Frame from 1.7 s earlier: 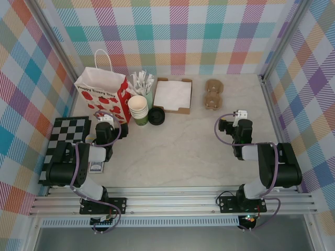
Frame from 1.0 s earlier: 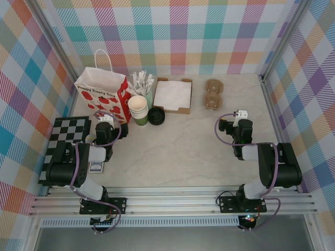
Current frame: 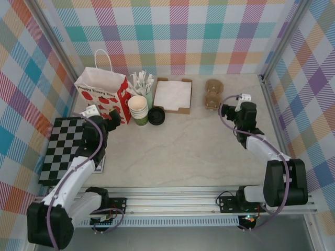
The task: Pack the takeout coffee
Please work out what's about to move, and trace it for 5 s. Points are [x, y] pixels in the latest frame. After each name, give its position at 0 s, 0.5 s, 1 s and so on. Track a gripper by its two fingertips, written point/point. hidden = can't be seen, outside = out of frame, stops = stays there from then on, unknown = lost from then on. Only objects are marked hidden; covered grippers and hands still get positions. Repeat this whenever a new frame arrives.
green paper cup: [138, 107] [138, 107] [138, 107] [138, 107] [139, 106] [140, 104] [147, 102] [159, 103] [171, 115] [178, 135] [178, 139]
robot's left gripper: [94, 118]/[113, 111] [118, 125]/[131, 111] [130, 112]/[136, 105] [130, 109]/[134, 105] [131, 109]/[132, 107] [132, 106]/[132, 106] [128, 99]/[128, 99] [137, 94]/[137, 94] [164, 114]/[164, 114] [171, 129]/[171, 129] [171, 133]/[171, 133]
robot's right gripper: [224, 105]/[242, 107] [223, 89]/[236, 101] [221, 87]/[234, 98] [221, 91]/[236, 102] [221, 92]/[236, 102] [221, 92]/[236, 103] [221, 93]/[236, 103] [213, 91]/[227, 100] [199, 99]/[211, 108] [195, 105]/[208, 114] [185, 107]/[198, 112]

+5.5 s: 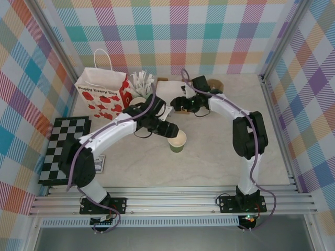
black cup lid: hidden [157, 116] [157, 116] [157, 115] [157, 115] [157, 113] [157, 112] [156, 108] stops
robot's left gripper: [164, 130]/[175, 133] [130, 125]/[147, 116] [118, 128]/[132, 115] [118, 133]/[133, 122] [118, 133]/[134, 123] [123, 131]/[138, 121] [133, 122]/[146, 113] [139, 114]/[150, 109] [144, 113]/[149, 111] [147, 112]/[148, 112] [146, 113]/[147, 112]
robot's right gripper: [171, 108]/[182, 109] [163, 113]/[171, 112] [162, 112]/[168, 111] [160, 114]/[164, 113] [163, 112]/[165, 112] [164, 109]/[165, 108] [165, 107]/[166, 107] [162, 103]/[163, 103] [160, 105]/[160, 105] [158, 107]/[162, 105] [157, 108]/[161, 106]

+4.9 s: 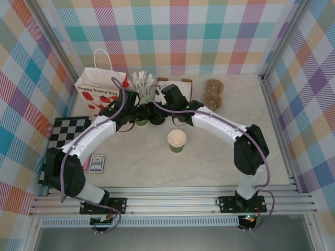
black cup lid: [154, 109] [157, 105] [161, 100] [163, 97] [162, 101] [160, 108] [158, 109] [158, 110] [158, 113] [157, 113] [153, 111]
robot's left gripper: [146, 112]/[147, 112] [147, 111]/[148, 111] [145, 108]/[153, 107] [131, 103]/[146, 99] [139, 102]/[149, 99] [144, 108]/[151, 109] [150, 112]/[153, 113] [150, 112]/[153, 113] [152, 112]/[153, 112] [152, 111]/[153, 111] [141, 104]/[142, 104]
robot's right gripper: [158, 107]/[161, 106] [159, 107]/[161, 107] [160, 97]/[162, 96] [166, 90]/[166, 89] [163, 98]/[163, 97] [160, 111]/[160, 111] [157, 113]/[157, 113] [157, 115]/[157, 114] [156, 116]/[156, 116] [156, 117]/[156, 116] [173, 119]/[178, 96]

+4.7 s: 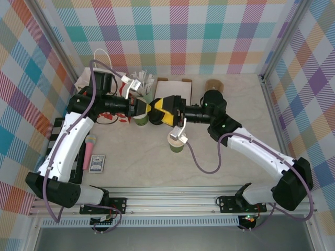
black cup lid: [156, 109] [150, 112] [159, 125] [169, 129] [176, 133] [176, 135] stops
robot's left gripper: [150, 108]/[151, 108] [142, 111]/[143, 111] [151, 124]/[151, 124] [164, 134]/[164, 134] [169, 131]/[169, 131] [170, 134]/[170, 134] stops
robot's right gripper: [159, 116]/[156, 106] [180, 108]/[196, 93] [208, 105]/[225, 111] [191, 130]/[201, 140] [185, 133]/[193, 139] [186, 135]/[192, 139] [186, 137]/[192, 141] [185, 139]/[190, 143] stops

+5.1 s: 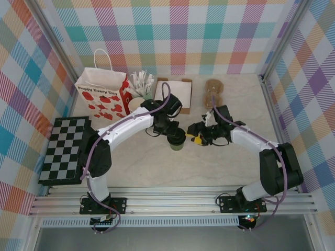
green paper cup: [176, 140] [175, 141] [176, 142] [176, 141] [176, 140] [175, 138] [174, 135] [173, 133] stops
black cup lid: [176, 136] [175, 139] [176, 139] [176, 138] [175, 137] [174, 135] [173, 132] [173, 129] [173, 129] stops
robot's right gripper: [186, 134]/[191, 140] [184, 131]/[188, 134] [183, 133]/[187, 136] [183, 134]/[186, 137] [183, 125]/[194, 134] [183, 126]/[194, 135] [181, 140]/[192, 148] [176, 139]/[187, 146] [175, 137]/[185, 143] stops

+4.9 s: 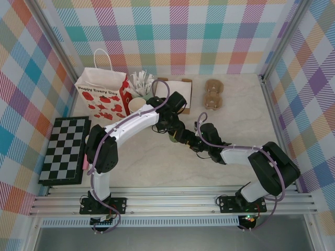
green paper cup: [175, 132] [176, 135] [177, 139] [177, 140] [177, 140] [177, 140] [178, 140] stops
black cup lid: [176, 129] [176, 132] [177, 136] [177, 137] [177, 137] [177, 137] [178, 137] stops
robot's left gripper: [170, 128]/[170, 128] [171, 129]/[171, 129] [171, 133]/[172, 133] [172, 133]/[172, 133] [172, 133]/[172, 134] [172, 134]/[172, 134] [172, 134]/[173, 134] [171, 131]/[176, 132] [152, 127]/[172, 126] [143, 136]/[162, 130] [148, 142]/[166, 135]
robot's right gripper: [174, 136]/[184, 142] [183, 127]/[193, 134] [185, 128]/[194, 136] [184, 132]/[193, 140] [184, 131]/[192, 140] [181, 131]/[191, 138] [179, 137]/[189, 144] [179, 138]/[189, 145] [179, 137]/[191, 144] [185, 132]/[198, 139] [184, 134]/[197, 142]

